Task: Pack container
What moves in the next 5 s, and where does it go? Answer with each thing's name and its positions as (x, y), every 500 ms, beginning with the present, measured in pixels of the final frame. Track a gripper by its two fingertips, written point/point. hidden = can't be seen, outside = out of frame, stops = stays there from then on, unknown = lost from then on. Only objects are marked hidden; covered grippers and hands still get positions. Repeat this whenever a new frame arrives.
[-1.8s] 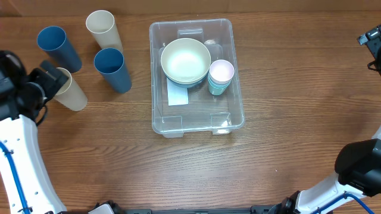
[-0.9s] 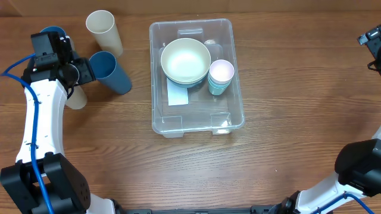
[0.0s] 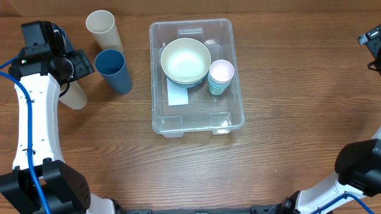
beige cup: (69, 89) (69, 89) (68, 71) (192, 33) hidden (226, 105) (226, 107) hidden hidden hidden (226, 108)
robot's left gripper: (66, 77)/(88, 65) (72, 88)/(80, 83) (78, 64)/(79, 64) (193, 41)/(193, 41) (235, 107)/(235, 107) (232, 110)/(232, 110) (226, 115)/(227, 116) (227, 114)/(231, 119) (231, 117)/(232, 118) (229, 109)/(240, 125) (221, 60)/(247, 85)

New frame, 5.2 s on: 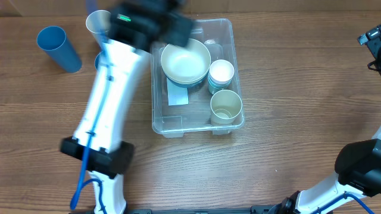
beige cup: (105, 32) (105, 32) (107, 34) (121, 30) (135, 26) (175, 51) (222, 83) (227, 102) (226, 105) stops
robot's left gripper: (149, 22)/(184, 29) (96, 10)/(126, 12) (110, 27)/(124, 30) (112, 27)/(112, 27) outside (223, 75)/(223, 75) (233, 93)/(233, 93) (232, 91)/(239, 103) (212, 63)/(230, 83) (90, 43)/(118, 40) (96, 62)/(120, 56)

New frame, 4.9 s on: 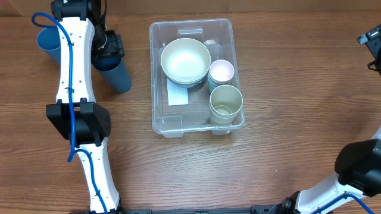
blue cup: (111, 68) (113, 70) (113, 69) (112, 68) (112, 70) (112, 71) hidden (173, 101) (170, 110) stops
robot's left gripper: (97, 63)/(120, 57) (107, 60)/(123, 55) (116, 57)/(125, 55) (104, 52)/(115, 50) (116, 60)/(126, 59) (124, 69)/(124, 69) (170, 55)/(171, 55) (183, 96)/(183, 96) (181, 118)/(181, 118) (177, 111)/(189, 116) (126, 31)/(160, 34)

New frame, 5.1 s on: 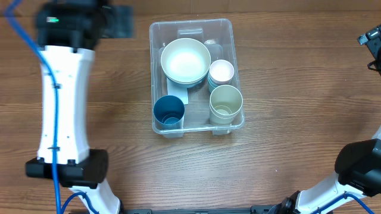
blue cup: hidden (59, 49) (60, 51) (59, 52) hidden (168, 106) (168, 109) stops
robot's left gripper: (91, 25)/(126, 22) (58, 40)/(89, 33) (57, 41)/(79, 36) (76, 51)/(76, 51) (170, 80)/(170, 80) (176, 106)/(176, 106) (173, 105)/(183, 109) (109, 57)/(146, 54) (62, 59)/(91, 42) (58, 39)/(89, 21) (82, 95)/(113, 90)

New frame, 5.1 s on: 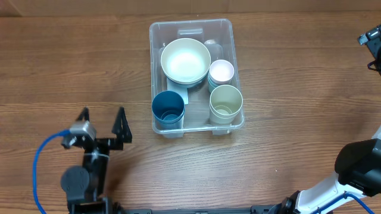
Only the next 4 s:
robot's left gripper: (88, 107)/(120, 104) (109, 124)/(140, 128) stops
robot's right gripper: (365, 44)/outside (365, 44)/outside (365, 44)/outside (302, 24)/(329, 45) (326, 39)/(359, 55) (292, 108)/(322, 113) (280, 120)/(308, 124) (274, 121)/(302, 123) (274, 121)/(302, 123)

